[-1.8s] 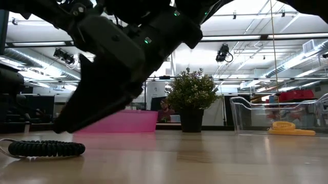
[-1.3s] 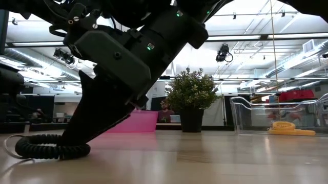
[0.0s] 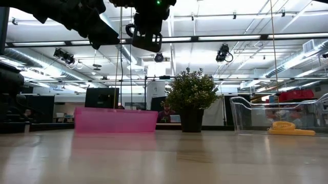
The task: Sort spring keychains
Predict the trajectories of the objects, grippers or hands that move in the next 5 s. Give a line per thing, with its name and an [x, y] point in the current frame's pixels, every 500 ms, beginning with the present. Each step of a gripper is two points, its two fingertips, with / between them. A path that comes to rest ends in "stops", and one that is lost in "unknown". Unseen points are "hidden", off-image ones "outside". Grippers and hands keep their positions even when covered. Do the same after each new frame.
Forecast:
black spring keychain: [133, 30] hidden hidden hidden [129, 58] [118, 72] [110, 101] [105, 127] stops
robot's left gripper: [118, 40]/[116, 35] [122, 36]/[120, 31] [126, 36]/[123, 31] [133, 37]/[133, 36] [131, 47]/[131, 47] [118, 68]/[118, 68] [109, 74]/[111, 76] [111, 72]/[113, 74] [114, 69]/[117, 70] stops
robot's right gripper: [142, 32]/[142, 31] [144, 37]/[144, 37] [140, 37]/[140, 37] [138, 37]/[138, 37] [138, 38]/[139, 35] [140, 42]/[142, 30] [140, 42]/[142, 30] [136, 43]/[137, 31] [152, 56]/[155, 45] [163, 14]/[167, 20] outside/[222, 1]

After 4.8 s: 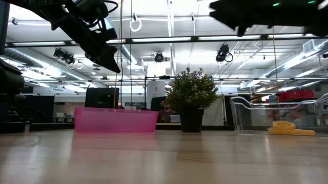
robot's left gripper: [115, 68]/[118, 70] [116, 68]/[120, 69] [119, 67]/[122, 68] [124, 66]/[126, 65] [129, 60]/[131, 58] [135, 45]/[134, 41] [124, 44]/[120, 40] [90, 16]/[83, 10] [87, 21]/[77, 16] [93, 45]/[85, 43] [97, 57]/[90, 56]
robot's right gripper: [204, 8]/[205, 15] outside outside/[269, 5] [270, 24]/[266, 31] [276, 45]/[269, 49] [280, 51]/[271, 54] stops

